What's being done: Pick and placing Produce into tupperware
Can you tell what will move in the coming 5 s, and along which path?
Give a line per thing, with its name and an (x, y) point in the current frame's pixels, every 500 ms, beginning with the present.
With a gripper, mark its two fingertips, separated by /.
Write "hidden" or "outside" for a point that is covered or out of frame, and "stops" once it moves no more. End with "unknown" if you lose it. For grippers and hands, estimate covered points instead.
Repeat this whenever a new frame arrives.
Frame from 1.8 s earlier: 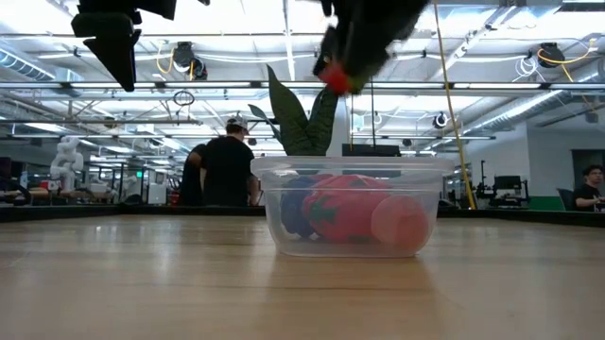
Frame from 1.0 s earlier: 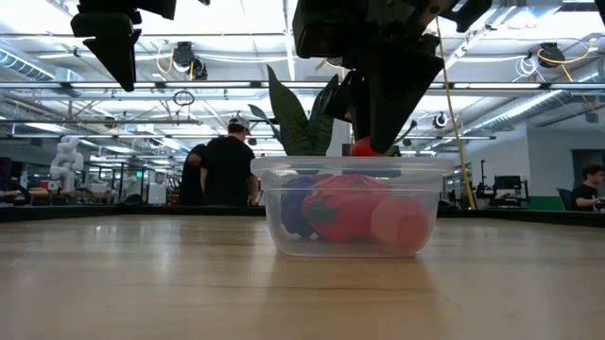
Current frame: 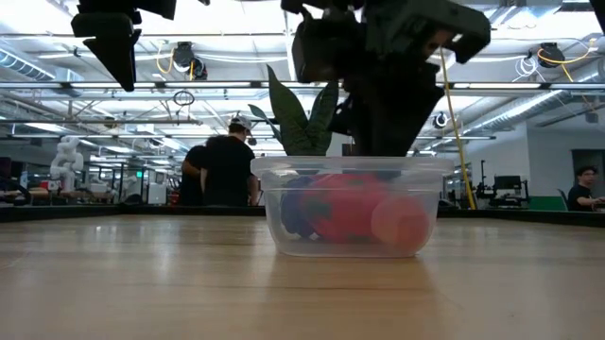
robot's left gripper: (133, 84)/(130, 92) (133, 84)/(131, 92) (133, 84)/(131, 92) (133, 84)/(131, 92) (132, 84)/(131, 92) (125, 89)/(126, 94) (138, 89)/(139, 93) (141, 88)/(141, 93) stops
robot's right gripper: (383, 176)/(374, 180) (386, 184)/(377, 188) (389, 182)/(374, 190) (397, 91)/(382, 112) outside/(554, 10) outside outside outside outside outside outside

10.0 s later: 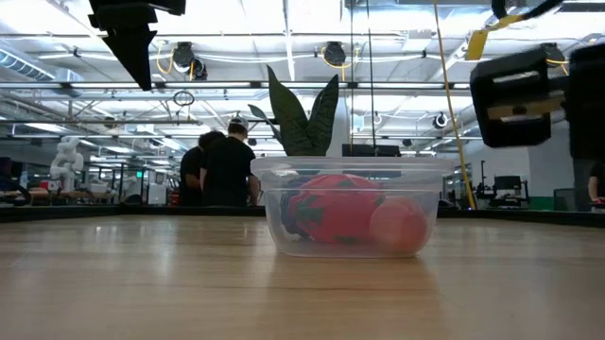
strawberry with green leaves: hidden hidden hidden (372, 88) (364, 101) (331, 109) (333, 128) (336, 137) (333, 166) (350, 186) (361, 194)
pink dragon fruit: (336, 209) (336, 209) (336, 209) (336, 209) (336, 209) (336, 209) (336, 209) (336, 209) (329, 210) (322, 208) (320, 208)
robot's right gripper: outside outside/(545, 25) outside (375, 53)/(352, 63) (383, 132)/(357, 134) (348, 127)/(329, 130) (350, 142)/(331, 145) (351, 151)/(332, 153) (351, 177)/(334, 176) (354, 189)/(334, 187) (358, 183)/(332, 181)

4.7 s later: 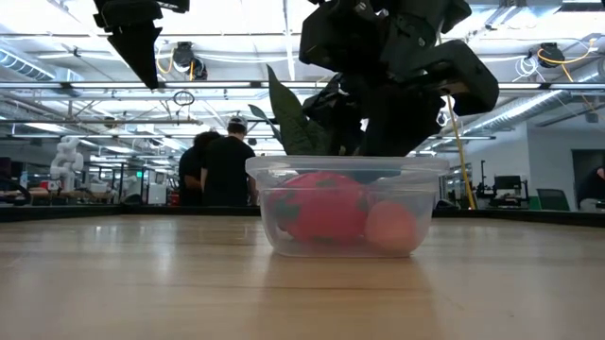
robot's left gripper: (152, 87)/(156, 90) (152, 87)/(156, 90) (151, 87)/(156, 90) (151, 86)/(153, 91) (157, 51)/(162, 52) (147, 3)/outside (133, 31)/(124, 12) (131, 67)/(117, 48) (144, 74)/(133, 58) (143, 61)/(130, 43) (139, 77)/(125, 59)
robot's right gripper: (355, 188)/(331, 186) (352, 166)/(327, 166) (385, 107)/(360, 105) outside outside outside/(476, 17) outside/(495, 14) (519, 27)/(496, 46) (490, 37)/(473, 51) (484, 46)/(469, 59) (501, 31)/(482, 47)

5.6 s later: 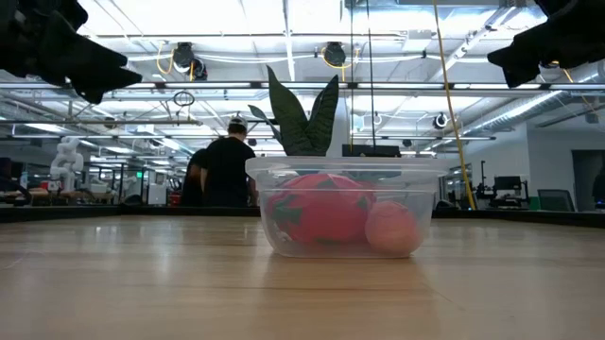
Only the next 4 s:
robot's left gripper: (141, 78)/(125, 61) (148, 90)/(136, 77) (156, 98)/(142, 83) (156, 105)/(142, 92) (157, 103)/(143, 90) stops
robot's right gripper: (512, 36)/(488, 53) (523, 21)/(498, 39) (507, 50)/(486, 66) (500, 80)/(479, 93) (494, 93)/(474, 103) stops

